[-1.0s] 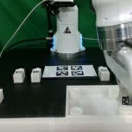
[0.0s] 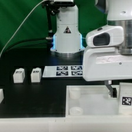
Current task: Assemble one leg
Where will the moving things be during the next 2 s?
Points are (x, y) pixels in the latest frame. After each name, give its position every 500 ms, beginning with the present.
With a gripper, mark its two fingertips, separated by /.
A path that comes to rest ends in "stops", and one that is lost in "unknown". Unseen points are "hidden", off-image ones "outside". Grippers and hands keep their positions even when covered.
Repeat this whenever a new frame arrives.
gripper: (116, 97)/outside (121, 96)/outside (122, 94)/(129, 99) (126, 93)/(126, 100) (126, 93)/(125, 100)

